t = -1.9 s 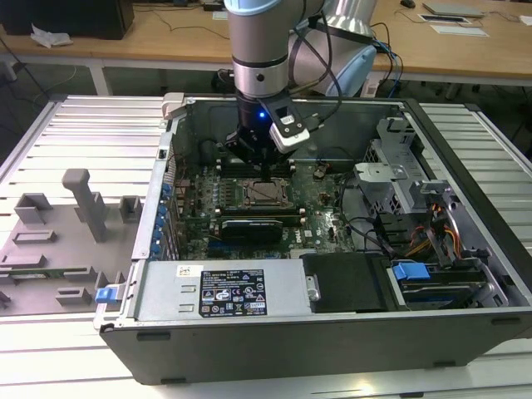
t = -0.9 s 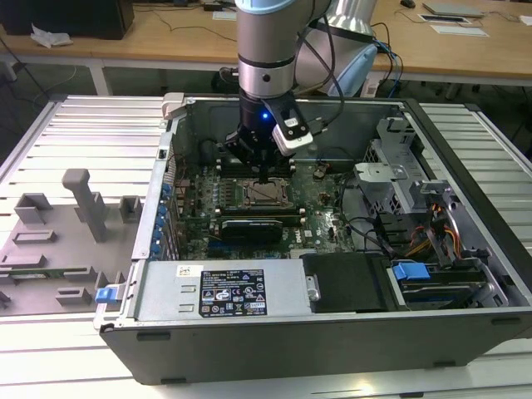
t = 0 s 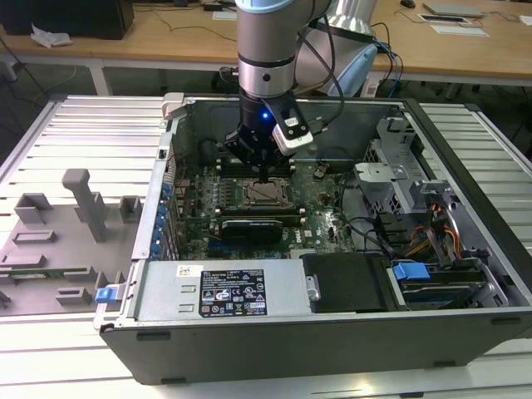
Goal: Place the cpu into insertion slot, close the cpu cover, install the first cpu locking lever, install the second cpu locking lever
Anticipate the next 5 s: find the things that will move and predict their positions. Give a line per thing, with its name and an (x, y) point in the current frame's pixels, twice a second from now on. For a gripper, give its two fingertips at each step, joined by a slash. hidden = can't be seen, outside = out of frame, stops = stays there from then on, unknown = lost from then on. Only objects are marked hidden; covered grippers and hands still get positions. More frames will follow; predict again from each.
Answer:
gripper: (264, 180)/(264, 180) (264, 180)/(264, 180) (264, 180)/(264, 180) (264, 180)/(264, 180) (265, 186)/(264, 186) (265, 188)/(265, 188) (265, 189)/(265, 189) (266, 194)/(266, 194) (259, 195)/(259, 195) (259, 196)/(258, 196) (251, 199)/(251, 199)

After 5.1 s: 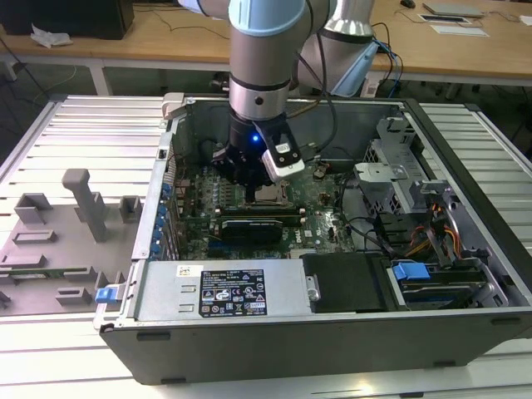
gripper: (251, 199)/(250, 199) (250, 198)/(250, 198) (250, 198)/(250, 198) (250, 201)/(249, 201) (249, 202)/(248, 202) (248, 204)/(248, 204) (244, 203)/(243, 203) stops

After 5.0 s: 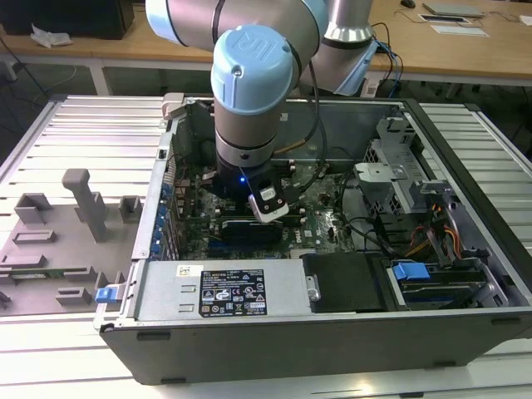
gripper: (241, 205)/(241, 205) (241, 205)/(241, 205) (241, 204)/(241, 204) (241, 203)/(241, 203) (241, 204)/(240, 204) (241, 200)/(240, 200) (241, 195)/(240, 195) (244, 193)/(244, 193) (260, 192)/(260, 192) (266, 200)/(266, 200) (268, 193)/(267, 193)

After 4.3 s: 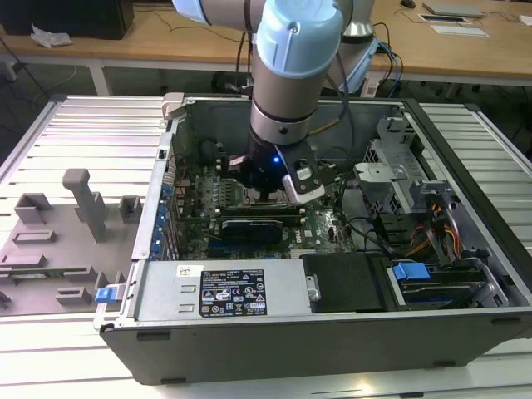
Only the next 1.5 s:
gripper: (265, 199)/(265, 199) (268, 197)/(268, 197) (267, 187)/(267, 187) (267, 180)/(267, 180)

